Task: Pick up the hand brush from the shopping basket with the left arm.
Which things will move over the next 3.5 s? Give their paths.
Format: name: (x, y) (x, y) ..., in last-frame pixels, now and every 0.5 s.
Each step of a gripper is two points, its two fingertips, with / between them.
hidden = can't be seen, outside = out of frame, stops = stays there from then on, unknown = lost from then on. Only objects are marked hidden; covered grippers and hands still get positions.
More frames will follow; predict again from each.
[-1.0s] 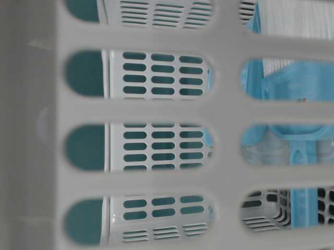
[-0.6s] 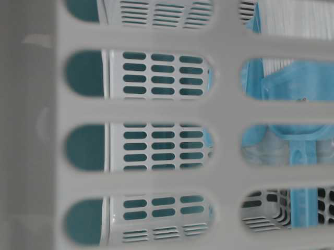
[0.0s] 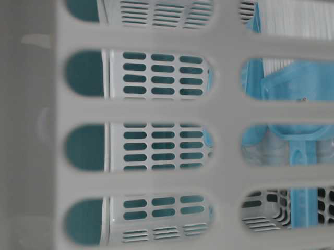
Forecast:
blue hand brush with white bristles: (302, 90) (302, 90) (302, 90) (302, 90) (302, 90) (296, 88) (255, 81) (98, 67)
black robot gripper: outside (121, 210)/(115, 233) (208, 206)/(209, 221) (296, 195)/(297, 210) (328, 197)/(329, 212) (327, 200)/(328, 214) (263, 203)/(263, 213) outside

